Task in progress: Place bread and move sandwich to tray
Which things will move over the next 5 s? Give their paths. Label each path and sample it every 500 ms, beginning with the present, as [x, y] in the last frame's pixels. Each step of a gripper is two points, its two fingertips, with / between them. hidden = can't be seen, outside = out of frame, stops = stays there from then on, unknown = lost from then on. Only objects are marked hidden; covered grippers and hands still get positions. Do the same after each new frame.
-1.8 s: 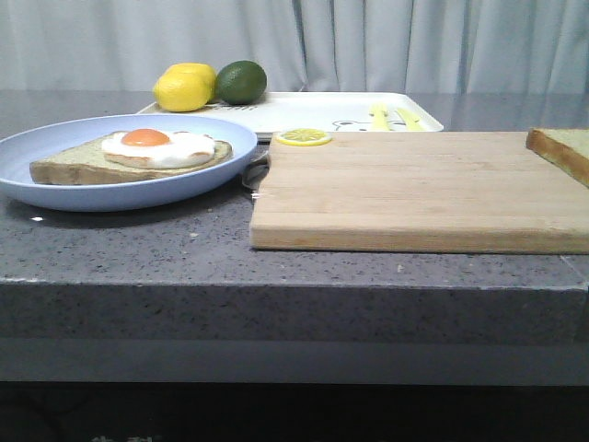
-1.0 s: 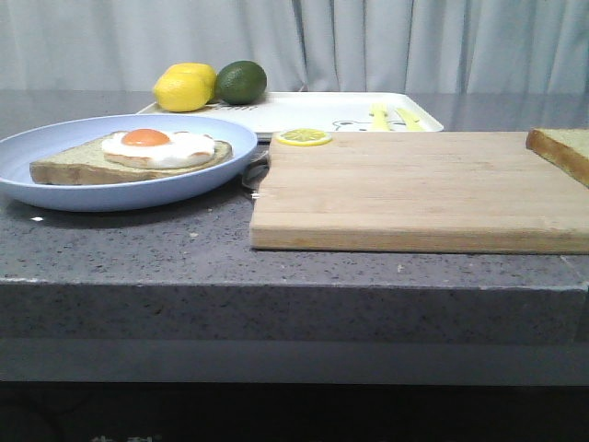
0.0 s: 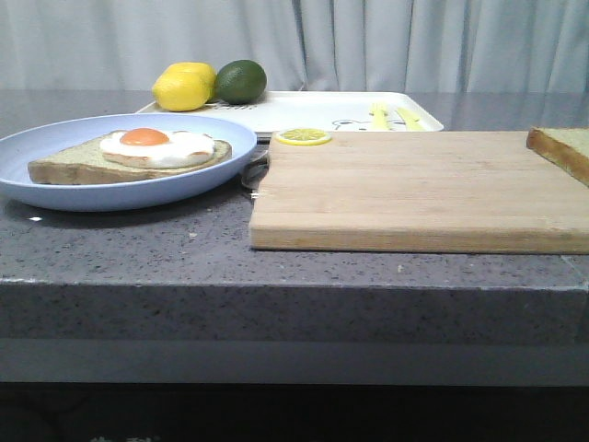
plain bread slice: [572, 154] [572, 154] [572, 154] [572, 154] [572, 154] [572, 154] [570, 154] [548, 113] [377, 22] [167, 65] [122, 117]
robot's right gripper: outside outside outside outside outside outside outside outside outside [205, 5]/[213, 22] [183, 82]/[190, 95]

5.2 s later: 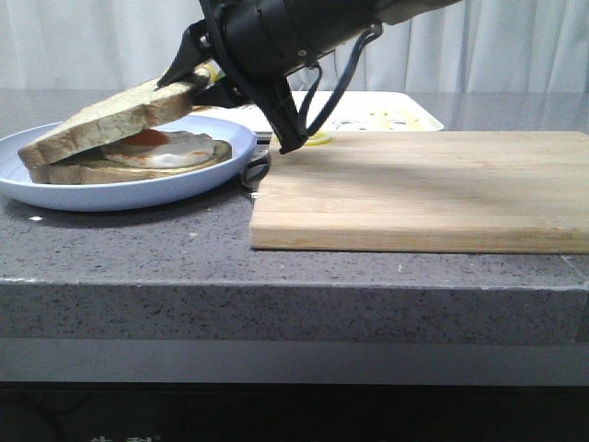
plain bread slice: [112, 121] [103, 129] [101, 131] [101, 131] [101, 131] [101, 131] [101, 131] [101, 131] [101, 131] [123, 88] [147, 41]
light blue plate: [123, 163] [123, 163] [123, 163] [123, 163] [123, 163] [123, 163] [123, 163] [123, 163] [123, 163] [142, 122] [162, 76]
bread slice with fried egg: [133, 158] [133, 158] [133, 158] [133, 158] [133, 158] [133, 158] [133, 158] [133, 158] [133, 158] [152, 119] [173, 75]
robot's left gripper: outside outside outside outside outside outside outside outside/[24, 145] outside/[22, 165] [1, 164]/[7, 163] [22, 24]/[25, 23]
robot's right gripper: [181, 85]/[191, 103] [180, 79]/[207, 120] outside/[268, 14] outside outside outside outside stops

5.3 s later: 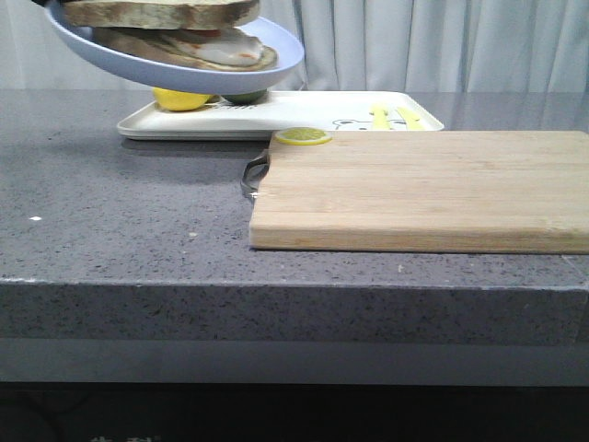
plain bread slice: [162, 12] [226, 43] [249, 71] [259, 75] [268, 79] [269, 83] stops
light blue plate: [175, 48] [239, 69] [265, 91] [273, 97] [280, 103] [283, 106] stops
bread slice with fried egg: [186, 48] [246, 70] [271, 92] [279, 97] [286, 101] stops
robot's left gripper: [87, 10]/[90, 9] [168, 53]/[170, 51] [202, 96]/[204, 94] [208, 91]/[209, 90] [215, 97]/[224, 91] [198, 80]/[224, 61] [188, 24]/[189, 22] outside [4, 21]/[4, 21] outside outside

